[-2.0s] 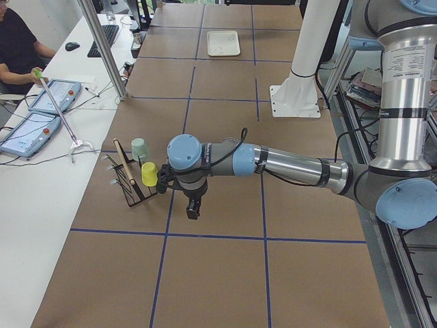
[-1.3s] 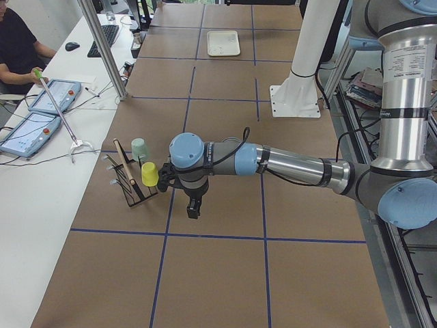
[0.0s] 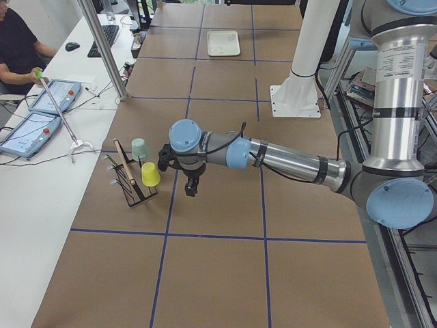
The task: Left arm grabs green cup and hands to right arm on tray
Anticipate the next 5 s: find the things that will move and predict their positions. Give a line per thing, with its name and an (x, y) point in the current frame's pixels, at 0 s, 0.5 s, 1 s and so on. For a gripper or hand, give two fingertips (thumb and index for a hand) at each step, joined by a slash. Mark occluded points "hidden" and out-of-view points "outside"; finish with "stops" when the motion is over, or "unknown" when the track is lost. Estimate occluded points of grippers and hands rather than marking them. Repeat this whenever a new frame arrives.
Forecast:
pale green cup: (140, 150) (140, 150) (140, 150) (140, 150) (140, 150) (141, 142) (141, 134) (152, 119) (168, 100) (195, 80) (223, 61)
robot's left gripper: (195, 191)/(201, 169) (177, 155)/(180, 136) (152, 141)/(154, 127) (134, 145)/(137, 132) (134, 150)/(137, 137) (137, 154)/(140, 143) (138, 147)/(140, 138) (147, 116)/(149, 107) (169, 100)/(169, 90) (204, 80)/(202, 68) (227, 64)/(223, 52)
robot's right gripper: (229, 6)/(227, 1) (231, 7)/(229, 2) (230, 7)/(228, 3) (230, 7)/(228, 3) (230, 7)/(228, 3) (230, 7)/(228, 3) (230, 7)/(228, 3) (230, 7)/(228, 3) (227, 15)/(225, 11) (226, 28)/(226, 27) (229, 27)/(229, 32)

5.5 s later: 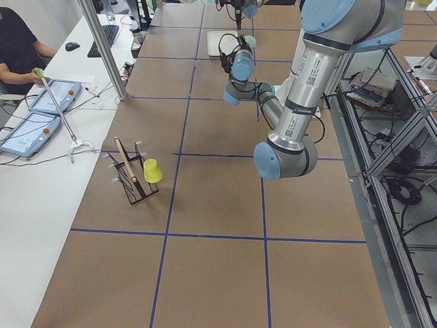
pale green cup: (249, 43) (252, 37) (256, 31) (255, 29) (253, 28) (251, 28) (251, 28) (251, 28) (240, 22) (228, 24) (216, 27)
hand on the left: (42, 72)/(49, 79) (42, 59)/(49, 66) (42, 46)/(48, 52) (36, 35)/(41, 39) (26, 24)/(30, 26) stops
robot's left gripper: (246, 53)/(242, 40) (251, 44)/(247, 32) (254, 41)/(250, 29) (255, 39)/(252, 27) (254, 38)/(250, 27) (254, 37)/(250, 27) (255, 39)/(249, 25) (254, 40)/(248, 25) (249, 46)/(243, 31) (234, 58)/(229, 42) (216, 82)/(213, 65)
robot's right gripper: (238, 20)/(238, 30) (251, 13)/(254, 28) (252, 9)/(255, 26) (249, 8)/(252, 26) (248, 9)/(252, 27) (248, 19)/(250, 25) (248, 23)/(249, 24) (248, 24)/(249, 24) (241, 14)/(242, 15) (222, 15)/(222, 15) (213, 23)/(213, 23)

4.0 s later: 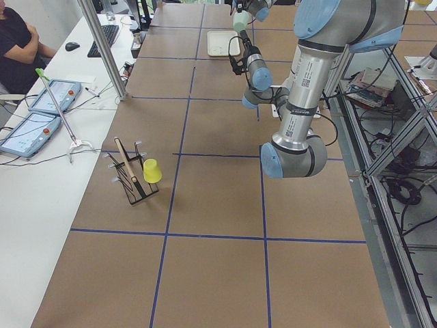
pale green cup: (240, 22) (227, 25) (215, 27) (213, 31) (215, 34) (218, 38) stops
hand on the left: (27, 25)/(30, 26) (27, 25)/(30, 26) (27, 25)/(31, 26) (28, 25)/(31, 27) (28, 26)/(31, 27) (28, 26)/(31, 28) (29, 28)/(32, 30) (29, 29)/(33, 31) (35, 33)/(40, 37) (43, 39)/(48, 43) (44, 40)/(50, 44)
robot's left gripper: (248, 46)/(242, 31) (232, 59)/(227, 43) (215, 84)/(212, 66) (201, 103)/(200, 87) (196, 110)/(195, 96) (195, 112)/(195, 97) (195, 111)/(194, 97) (195, 111)/(194, 96) (194, 127)/(197, 114) (186, 159)/(195, 145) (187, 191)/(196, 172)
robot's right gripper: (240, 14)/(240, 14) (221, 16)/(222, 16) (213, 24)/(213, 24) (217, 26)/(217, 26) (218, 32)/(218, 32) (219, 35)/(219, 34) (220, 36)/(220, 35) (220, 32)/(218, 28) (216, 14)/(215, 9) (219, 3)/outside outside

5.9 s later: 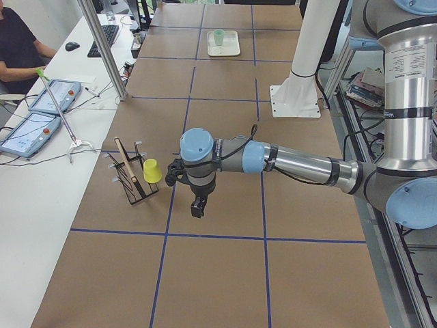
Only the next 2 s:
robot's left gripper: (201, 214)/(210, 191) (202, 210)/(211, 188) (204, 208)/(210, 185) (203, 207)/(210, 184) (203, 203)/(210, 181)

